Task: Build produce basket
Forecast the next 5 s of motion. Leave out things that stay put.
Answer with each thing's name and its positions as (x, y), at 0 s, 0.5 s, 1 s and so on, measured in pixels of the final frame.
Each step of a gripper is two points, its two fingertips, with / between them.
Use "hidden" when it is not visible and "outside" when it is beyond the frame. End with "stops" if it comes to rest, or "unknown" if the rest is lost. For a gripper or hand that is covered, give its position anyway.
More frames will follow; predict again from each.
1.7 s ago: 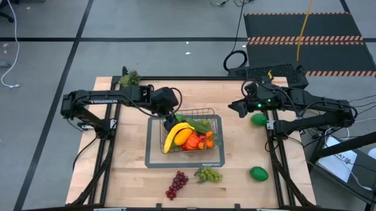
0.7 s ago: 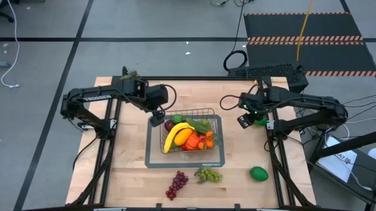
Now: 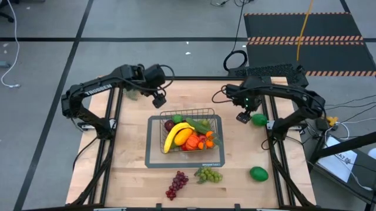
green avocado: (260, 120) (260, 120) (260, 120) (261, 121) (253, 123) (237, 123) (216, 115) (200, 108) (212, 99) (225, 89) (238, 82)
robot's left gripper: (155, 89)/(162, 99) (154, 88)/(162, 97) (154, 87)/(162, 97) (154, 88)/(163, 96) (155, 90)/(164, 98) (156, 92)/(165, 101) (153, 96)/(162, 104) (144, 106)/(153, 114) (149, 111)/(158, 120) (155, 115)/(166, 122) (169, 116)/(179, 120)
robot's right gripper: (250, 119)/(256, 110) (257, 123)/(262, 112) (257, 126)/(262, 114) (257, 125)/(260, 115) (249, 128)/(254, 120) (235, 123)/(243, 121) (214, 112)/(219, 115) (199, 105)/(198, 107) (200, 99)/(198, 95) (222, 90)/(218, 80) (242, 89)/(239, 75)

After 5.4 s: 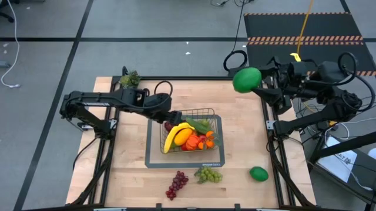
green avocado: (247, 80) (248, 80) (248, 80) (249, 79) (250, 78) (250, 77) (250, 76) (249, 77) (222, 92) (206, 102) (197, 108)
robot's left gripper: (171, 119)/(182, 122) (171, 119)/(182, 122) (171, 119)/(182, 122) (171, 119)/(182, 122) (171, 118)/(182, 122) (171, 118)/(182, 121) (171, 118)/(182, 121) (171, 117)/(182, 120) (171, 115)/(182, 121) (161, 118)/(169, 127) (149, 112)/(156, 121)
robot's right gripper: (251, 88)/(248, 72) (253, 85)/(247, 74) (255, 80)/(245, 78) (257, 78)/(247, 76) (257, 80)/(248, 74) (255, 83)/(249, 71) (253, 86)/(252, 67) (253, 86)/(251, 68) (226, 98)/(225, 86) (193, 107)/(198, 98) (193, 111)/(200, 102)

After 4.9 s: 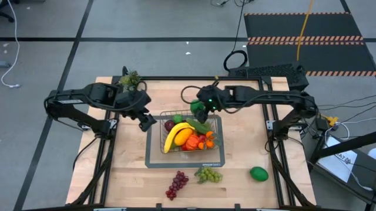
green avocado: (197, 108) (197, 112) (199, 116) stops
green avocado: (259, 173) (259, 173) (259, 173) (259, 173) (259, 173) (259, 173) (259, 174) (258, 175) (256, 172) (252, 174) (244, 166)
robot's left gripper: (149, 112)/(157, 122) (149, 110)/(155, 121) (149, 109)/(155, 120) (150, 108)/(157, 118) (160, 103)/(167, 112) (165, 113)/(173, 122) (168, 125)/(176, 134) (168, 125)/(176, 134) (168, 125)/(177, 134) (173, 125)/(181, 133) (183, 121)/(189, 132)
robot's right gripper: (194, 111)/(201, 102) (192, 116)/(199, 107) (195, 119)/(205, 109) (224, 133)/(234, 124) (239, 146)/(248, 136) (257, 175)/(260, 158) (263, 182)/(262, 165) (262, 183)/(263, 167) (260, 181)/(261, 168) (256, 187)/(258, 178) (240, 178)/(239, 174)

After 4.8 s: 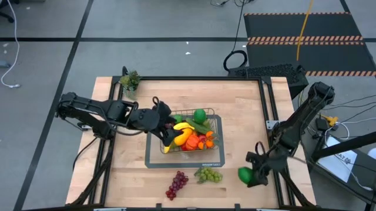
green avocado: (247, 176) (239, 151) (237, 127) (231, 117) (220, 117) (219, 113) (219, 114) (219, 115) (207, 105) (189, 88) (171, 83)
robot's left gripper: (177, 121)/(184, 132) (193, 119)/(197, 130) (198, 115)/(200, 124) (201, 106)/(201, 116) (208, 104)/(210, 114) (219, 107)/(221, 117) (220, 107)/(222, 118) (220, 108)/(222, 117) (218, 101)/(217, 111) (196, 78)/(193, 93) (172, 70)/(172, 88)
robot's right gripper: (248, 187)/(248, 180) (234, 160)/(229, 157) (233, 138)/(226, 131) (224, 128)/(221, 117) (214, 129)/(212, 119) (212, 125)/(211, 115) (212, 125)/(211, 116) (212, 126)/(211, 116) (217, 131)/(214, 119) (221, 143)/(218, 133) (220, 140)/(217, 132)

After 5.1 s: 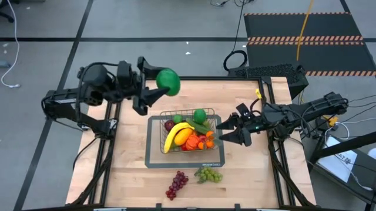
green avocado: (168, 82) (161, 83) (160, 82) (156, 77) (155, 84) (155, 92) (155, 97) (157, 98) (172, 109) (185, 119) (192, 124)
robot's left gripper: (170, 69)/(169, 87) (162, 70)/(164, 91) (161, 72)/(165, 93) (154, 68)/(163, 88) (155, 67)/(162, 90) (156, 77)/(158, 101) (158, 85)/(152, 105) (163, 90)/(154, 96) (175, 96)/(170, 103) (185, 113)/(188, 127) (198, 123)/(199, 136)
robot's right gripper: (219, 137)/(216, 128) (215, 131)/(214, 120) (214, 123)/(215, 117) (210, 123)/(212, 116) (208, 124)/(211, 117) (208, 124)/(211, 117) (208, 124)/(210, 116) (209, 127)/(209, 117) (210, 132)/(209, 120) (213, 124)/(212, 111) (218, 107)/(219, 97)

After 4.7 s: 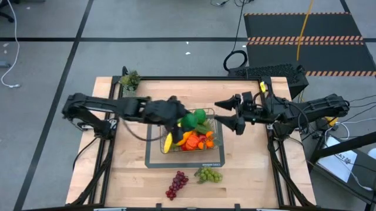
green avocado: (189, 123) (193, 125) (198, 128) (201, 131) stops
robot's left gripper: (191, 114)/(194, 128) (199, 125)/(200, 138) (195, 122)/(197, 138) (184, 142)/(185, 160) (186, 170)/(185, 189) (192, 171)/(194, 188) (190, 169)/(190, 180) (190, 171)/(190, 180) (188, 172)/(188, 180) (187, 173)/(187, 180) (187, 176)/(187, 177)
robot's right gripper: (214, 117)/(215, 104) (219, 105)/(220, 96) (218, 110)/(218, 101) (220, 128)/(217, 117) (226, 150)/(222, 137) (233, 160)/(226, 147) (233, 160)/(226, 147) (233, 160)/(225, 147) (232, 159)/(225, 145) stops

